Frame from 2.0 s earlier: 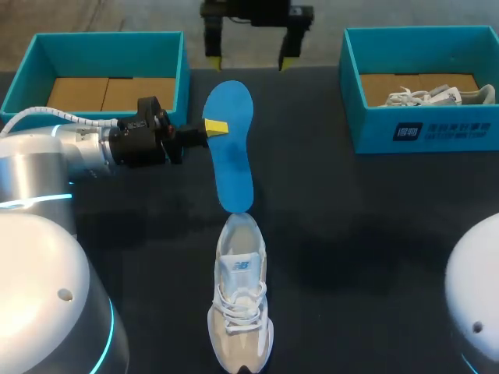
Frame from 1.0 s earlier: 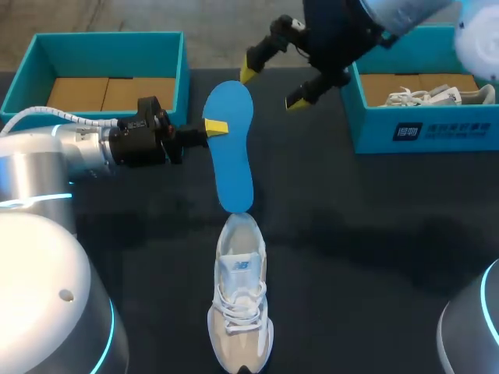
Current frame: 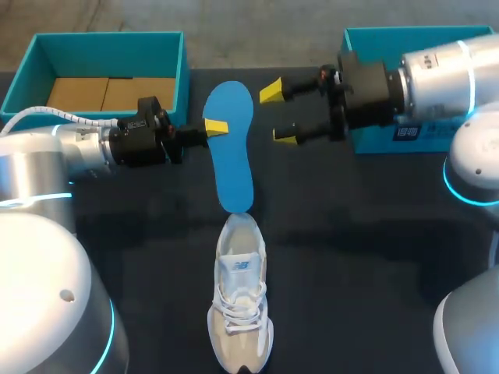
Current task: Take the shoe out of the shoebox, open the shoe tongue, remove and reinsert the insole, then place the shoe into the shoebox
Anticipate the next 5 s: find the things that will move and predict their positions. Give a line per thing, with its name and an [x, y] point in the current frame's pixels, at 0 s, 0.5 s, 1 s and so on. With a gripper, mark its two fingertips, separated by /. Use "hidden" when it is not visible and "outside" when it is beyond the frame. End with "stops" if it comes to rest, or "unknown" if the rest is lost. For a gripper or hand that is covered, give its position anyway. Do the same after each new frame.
black and blue insole: [230, 143] [228, 141] [221, 134] [211, 125] [203, 121] [195, 127] [190, 133] [193, 144] [197, 138] [201, 136] [204, 136]
robot's left gripper: [227, 129]/[227, 127] [227, 129]/[227, 127] [215, 126]/[215, 125] [208, 129]/[208, 130] [203, 131]/[203, 133] [192, 131]/[193, 133] [189, 131]/[190, 134] [191, 139]/[192, 142] [194, 132]/[194, 134] [201, 131]/[202, 132] [201, 131]/[201, 133]
robot's right gripper: [261, 100]/[273, 134] [265, 112]/[270, 146] stops

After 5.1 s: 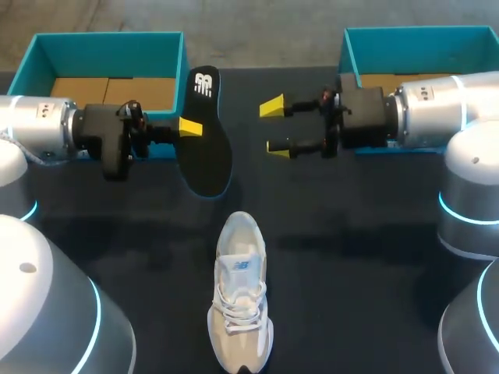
black and blue insole: [204, 136] [204, 136] [205, 136] [209, 136] [211, 137] [211, 139] [211, 138] [211, 138] [215, 138] [219, 139] [226, 142]
robot's left gripper: [201, 131]/[201, 133] [201, 131]/[201, 133] [201, 131]/[201, 133] [207, 131]/[207, 133] [209, 132]/[209, 134] [209, 133]/[209, 135] [208, 133]/[208, 135] [209, 133]/[209, 135] [196, 128]/[197, 147] [173, 129]/[170, 160] [175, 127]/[170, 162]
robot's right gripper: [259, 114]/[266, 146] [229, 119]/[241, 150] [212, 134]/[220, 150] [206, 145]/[212, 157] [205, 149]/[210, 160] [206, 149]/[210, 159] [208, 150]/[211, 158] [211, 154]/[212, 155] [215, 153]/[215, 154] [224, 155]/[224, 156] [227, 158]/[227, 159]

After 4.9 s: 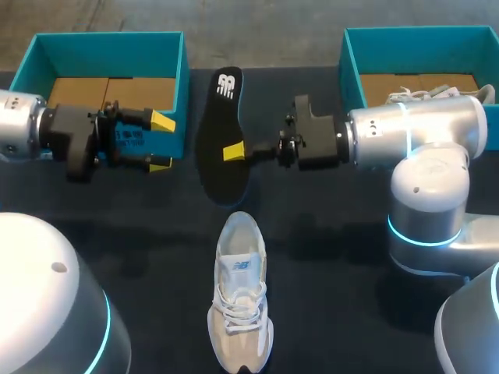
black and blue insole: [223, 141] [240, 148] [244, 150] [244, 154] [241, 166] [239, 171] [235, 176] [231, 180] [232, 182] [234, 188] [236, 192]
robot's left gripper: [173, 128]/[170, 161] [175, 137]/[160, 178] [174, 149]/[154, 193] [175, 157]/[156, 200] [192, 182]/[177, 221] [193, 182]/[178, 219] [194, 198]/[180, 233] [200, 211]/[185, 245] stops
robot's right gripper: [224, 157]/[224, 157] [244, 170]/[245, 170] [248, 176]/[249, 176] [248, 180]/[248, 180] [245, 194]/[245, 194] [242, 197]/[243, 197] [234, 203]/[235, 202] [233, 209]/[233, 208] [233, 210]/[234, 210] [236, 215]/[236, 214] [238, 218]/[239, 217]

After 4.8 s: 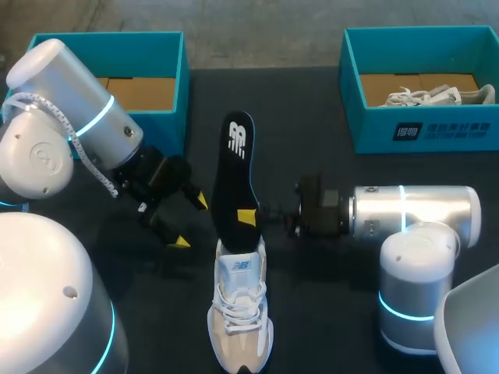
black and blue insole: [236, 189] [236, 196] [237, 203] [237, 209] [237, 216] [238, 223] [237, 227] [237, 230] stops
robot's left gripper: [202, 211]/[187, 245] [202, 211]/[187, 245] [202, 211]/[187, 245] [202, 211]/[187, 245] [202, 211]/[187, 245] [202, 211]/[187, 245] [202, 213]/[187, 247] [205, 223]/[190, 257] stops
robot's right gripper: [238, 216]/[239, 215] [239, 221]/[239, 220] [239, 227]/[240, 226] [239, 233]/[239, 233] [239, 241]/[240, 240] [240, 248]/[240, 247] [240, 252]/[240, 251] [240, 254]/[240, 253] [239, 254]/[239, 253] [237, 257]/[238, 256] [236, 257]/[238, 255]

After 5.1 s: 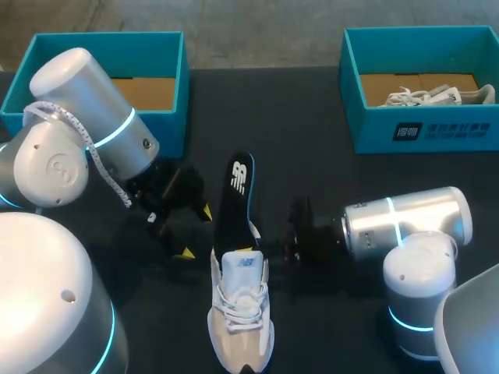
black and blue insole: [235, 232] [234, 229] [230, 227] [231, 228] [231, 228] [231, 227] [232, 227] [232, 228] [234, 236] [235, 244] [235, 248]
robot's right gripper: [236, 258]/[238, 254] [234, 254]/[236, 250] [230, 248]/[233, 242] [231, 250]/[234, 244] [230, 251]/[234, 243] [223, 245]/[228, 237] [220, 239]/[222, 234] [223, 237]/[223, 236] [226, 243]/[226, 243] [227, 253]/[228, 252] [228, 258]/[228, 258]

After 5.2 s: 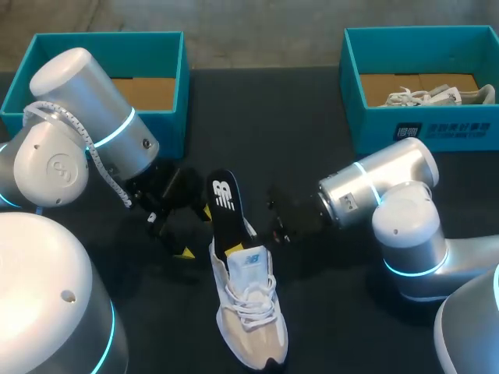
black and blue insole: [235, 249] [234, 248] [234, 248] [234, 251] [235, 259] [238, 266] [237, 266] [238, 269] [240, 277] [242, 282] [242, 280]
robot's right gripper: [227, 258]/[227, 256] [223, 250]/[224, 245] [225, 241]/[226, 238] [224, 238]/[224, 237] [228, 250]/[228, 249] [230, 257]/[231, 255] [227, 248]/[228, 243] [225, 239]/[225, 238] [231, 251]/[231, 251] [233, 257]/[233, 254] [228, 250]/[230, 244]

